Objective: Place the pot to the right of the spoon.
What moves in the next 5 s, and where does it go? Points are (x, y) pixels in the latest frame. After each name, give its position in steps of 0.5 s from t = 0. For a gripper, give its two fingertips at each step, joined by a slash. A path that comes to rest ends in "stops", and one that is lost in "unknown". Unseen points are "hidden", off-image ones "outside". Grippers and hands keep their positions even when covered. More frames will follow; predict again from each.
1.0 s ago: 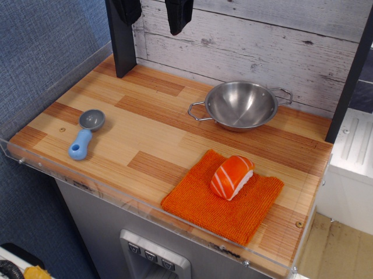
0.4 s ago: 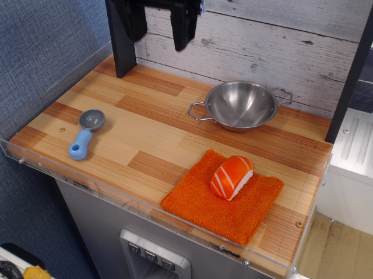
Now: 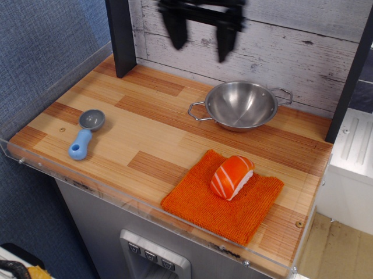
silver pot: (241, 106) (241, 106) (241, 106) (241, 107) (241, 108) (240, 115) (228, 118) (224, 100) (185, 69) (149, 55) (137, 66)
black robot gripper: (179, 49)/(221, 62) (199, 77)/(240, 91) (218, 104)/(258, 120) (236, 123)/(275, 140) (246, 128)/(283, 149) (255, 136)/(271, 145) (252, 128)/(262, 134) (247, 96)/(257, 101) (206, 59)/(216, 64) (168, 42)/(178, 47) (153, 56)/(163, 60)

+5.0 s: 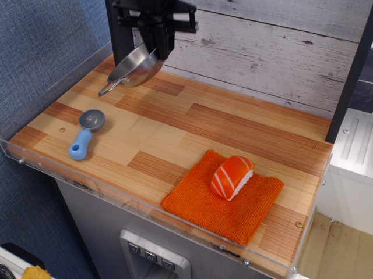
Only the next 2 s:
silver pot: (137, 66) (144, 101) (145, 106) (147, 109) (147, 109)
black robot gripper: (153, 56)/(163, 60) (162, 96)/(172, 100) (163, 108)/(178, 112) (157, 111)/(184, 115) (153, 99)/(189, 103)

